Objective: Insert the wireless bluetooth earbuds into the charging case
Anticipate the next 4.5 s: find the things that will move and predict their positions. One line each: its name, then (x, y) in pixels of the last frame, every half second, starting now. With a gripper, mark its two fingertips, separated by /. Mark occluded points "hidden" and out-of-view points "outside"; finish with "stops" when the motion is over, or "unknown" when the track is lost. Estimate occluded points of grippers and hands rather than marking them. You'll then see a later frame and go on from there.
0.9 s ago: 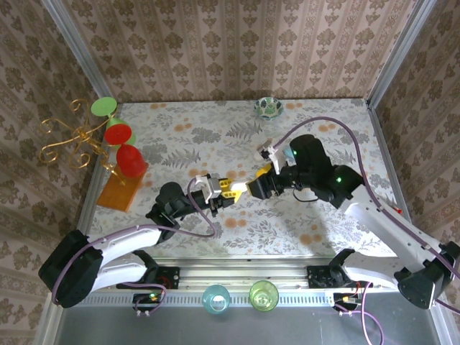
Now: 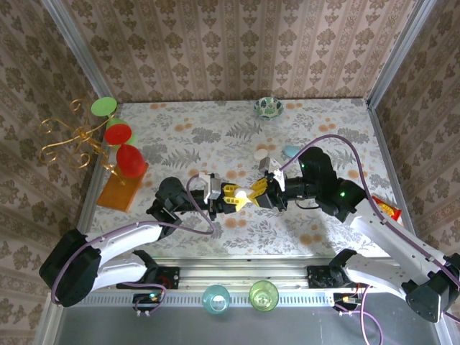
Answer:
white charging case: (243, 193) (252, 186) (266, 187) stops
robot's left gripper: (245, 194)/(246, 199) (236, 173)/(246, 200) (232, 180)/(244, 205) (221, 174)/(238, 196) (174, 162)/(199, 174) (149, 175)/(176, 181) (140, 171)/(166, 172) (141, 164)/(166, 166) stops
robot's right gripper: (249, 197)/(250, 192) (258, 178)/(261, 176) (267, 186)/(271, 187) (265, 176)/(282, 178) (307, 161)/(334, 162) (313, 164)/(340, 166) (311, 162)/(335, 164) (308, 159)/(332, 159) stops

